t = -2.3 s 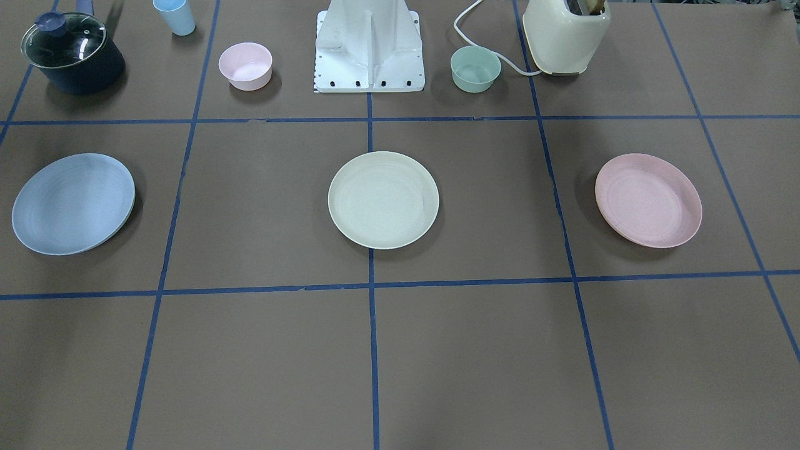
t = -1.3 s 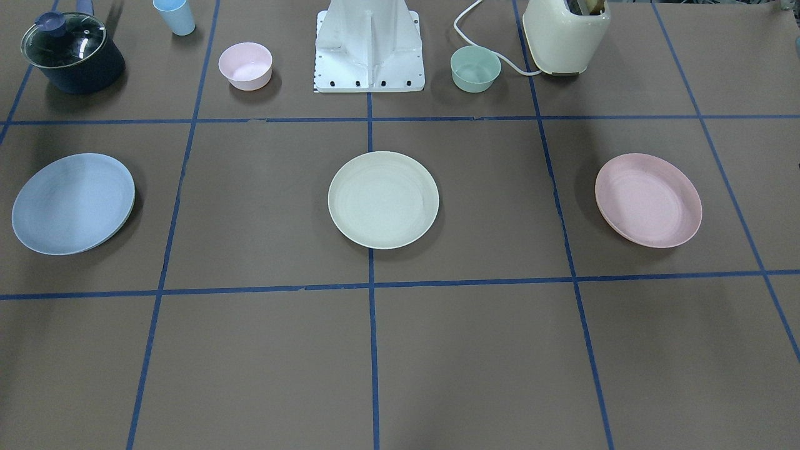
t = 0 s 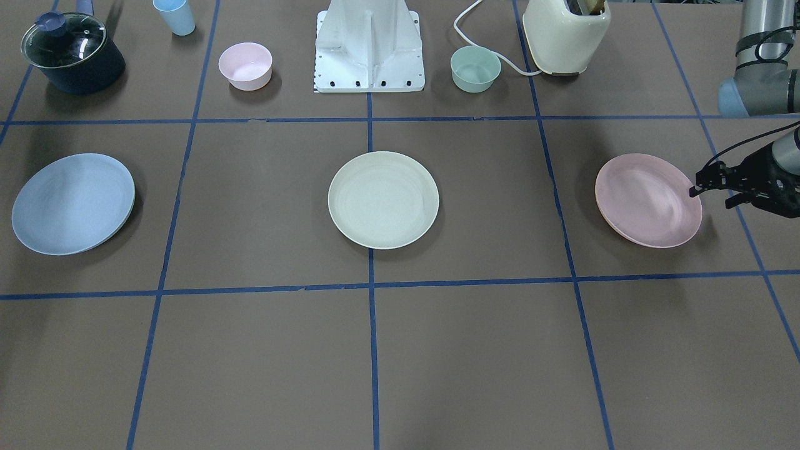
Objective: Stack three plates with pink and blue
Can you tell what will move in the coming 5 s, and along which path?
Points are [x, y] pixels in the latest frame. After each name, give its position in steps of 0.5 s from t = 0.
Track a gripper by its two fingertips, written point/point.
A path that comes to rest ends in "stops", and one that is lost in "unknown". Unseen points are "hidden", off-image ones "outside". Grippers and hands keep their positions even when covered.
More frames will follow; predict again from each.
pink plate: [649, 200] [632, 194] [616, 187] [592, 180] [504, 168] [453, 171] [421, 182] [388, 194] [381, 196] stops
robot's left gripper: [725, 205]/[691, 194] [709, 205]/[682, 196] [680, 195]/[677, 194] [644, 184]/[642, 184] [567, 169]/[565, 169] [465, 163]/[463, 163] [435, 175]/[433, 174] [440, 182]/[426, 178] [459, 172]/[420, 159] stops
robot's right gripper: outside outside outside outside outside outside outside outside [6, 204]/outside [24, 196]/outside [36, 202]/outside

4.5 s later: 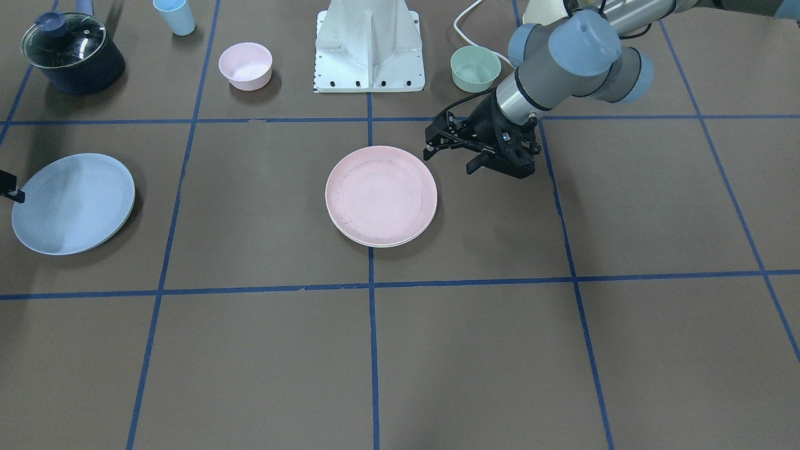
blue plate: [74, 204] [73, 204] [73, 205] [126, 202] [203, 199] [289, 189] [369, 172] [379, 174] [381, 188] stops
robot's left gripper: [464, 171]/[425, 158] [465, 171]/[426, 158] [467, 172]/[427, 159] [471, 173]/[432, 160] [523, 179]/[484, 164] [596, 192]/[555, 175] [609, 194]/[567, 177] [607, 194]/[566, 177] [612, 195]/[570, 178] [678, 199]/[633, 181] [796, 207]/[743, 190]
robot's right gripper: [23, 196]/outside [36, 202]/outside [29, 208]/[15, 211] [38, 203]/[35, 203] [92, 188]/[90, 189] [252, 178]/[250, 178] [324, 161]/[322, 161] [331, 158]/[328, 158] [317, 176]/[291, 173] [209, 208]/[169, 204] [48, 216]/outside

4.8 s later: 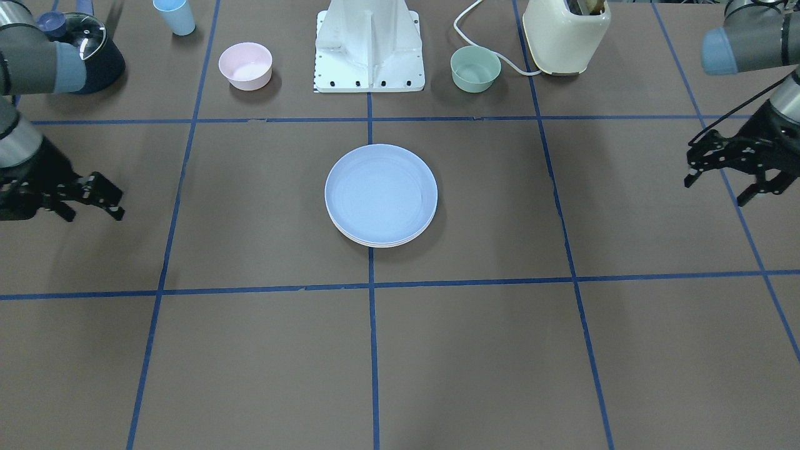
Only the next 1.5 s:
robot's left gripper: [735, 204]/[686, 186] outside/[783, 189] outside/[796, 189] outside/[797, 189]
robot's right gripper: [124, 216]/[79, 217] outside outside outside

